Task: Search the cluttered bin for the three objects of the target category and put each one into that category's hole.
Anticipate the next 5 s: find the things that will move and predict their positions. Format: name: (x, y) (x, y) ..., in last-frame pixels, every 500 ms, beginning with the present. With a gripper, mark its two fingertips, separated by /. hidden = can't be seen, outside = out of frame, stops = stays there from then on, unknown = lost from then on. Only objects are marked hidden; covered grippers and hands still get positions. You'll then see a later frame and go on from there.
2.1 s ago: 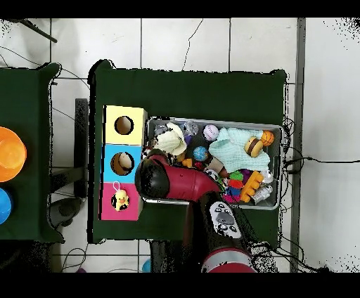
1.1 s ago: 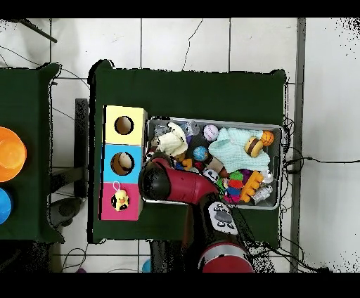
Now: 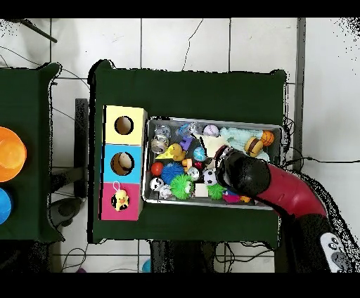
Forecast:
cream cloth: (214, 148) (223, 147) (225, 147) stops
gripper: (230, 154)/(230, 154) (226, 143)/(237, 149) (220, 142)/(231, 147) (207, 139)/(218, 143) (184, 137)/(196, 140) (180, 135)/(191, 138) (181, 132)/(192, 134) (182, 123)/(193, 126) (173, 120)/(185, 122) (163, 121)/(174, 122) (169, 125)/(180, 127)

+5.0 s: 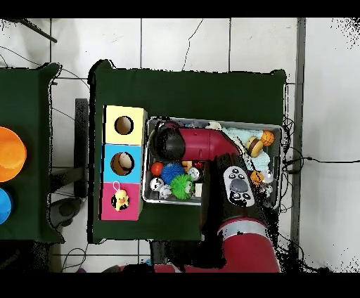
gripper: (169, 125)/(180, 127) (179, 129)/(190, 132) (181, 133)/(191, 135) (180, 133)/(190, 135) (179, 134)/(190, 137) (180, 134)/(190, 136) (179, 139)/(188, 141) (178, 139)/(188, 141) (179, 139)/(189, 141) (179, 139)/(189, 141) (176, 146)/(186, 148)

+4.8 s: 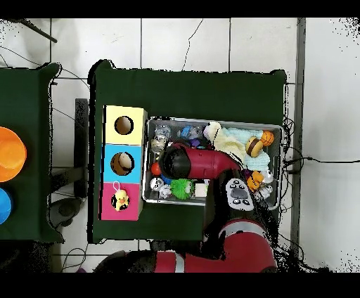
gripper: (177, 144)/(187, 146) (176, 147)/(186, 149) (177, 147)/(187, 149) (182, 148)/(182, 148) (181, 148)/(183, 149) (176, 148)/(186, 150) (175, 149)/(185, 151) (176, 150)/(177, 150) (175, 153)/(175, 153) (176, 153)/(176, 153) (180, 155)/(180, 155)

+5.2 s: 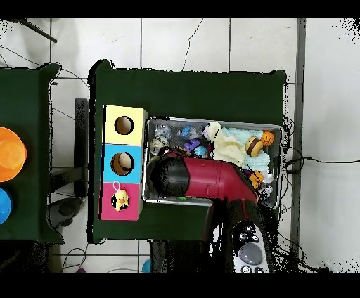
tan plush animal: (175, 156) (170, 155) (161, 154) (156, 157) (146, 170) (137, 178) (138, 183) (139, 182) (138, 189) (137, 201) (131, 209)
gripper: (182, 153)/(182, 153) (176, 152)/(176, 152) (158, 153)/(158, 153) (152, 157)/(152, 157) (144, 170)/(144, 170) (133, 177)/(133, 177) (134, 184)/(134, 184) (135, 181)/(135, 181) (135, 189)/(135, 189) (135, 201)/(135, 201) (130, 210)/(130, 210)

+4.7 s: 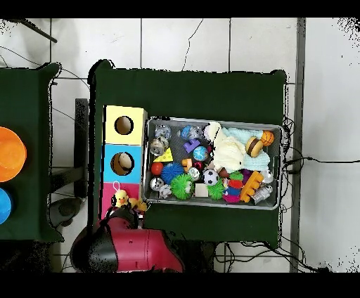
tan plush animal: (137, 205) (128, 211) (122, 213) (117, 215) (114, 218) (114, 223) (118, 219) (119, 213) (118, 204) (117, 199) (121, 196)
gripper: (135, 204)/(135, 204) (127, 212)/(127, 212) (117, 213)/(117, 213) (114, 215)/(114, 215) (110, 216)/(110, 216) (109, 223)/(109, 223) (115, 219)/(115, 219) (115, 214)/(115, 214) (113, 205)/(113, 205) (112, 199)/(112, 199) (115, 197)/(115, 197)

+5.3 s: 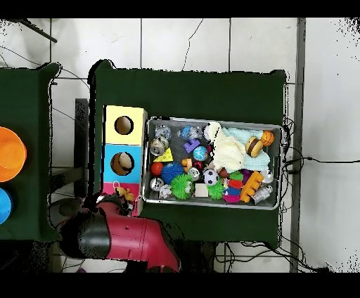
tan plush animal: (124, 195) (129, 191) (129, 191) (126, 190) (125, 190) (126, 189) (129, 187) (128, 191) (122, 201) (121, 210) (120, 210)
gripper: (122, 195)/(122, 195) (127, 192)/(127, 192) (126, 191)/(126, 191) (124, 191)/(124, 191) (122, 189)/(122, 189) (122, 189)/(122, 189) (126, 184)/(126, 184) (124, 190)/(124, 190) (118, 205)/(118, 205) (118, 213)/(118, 213) (116, 215)/(116, 215)

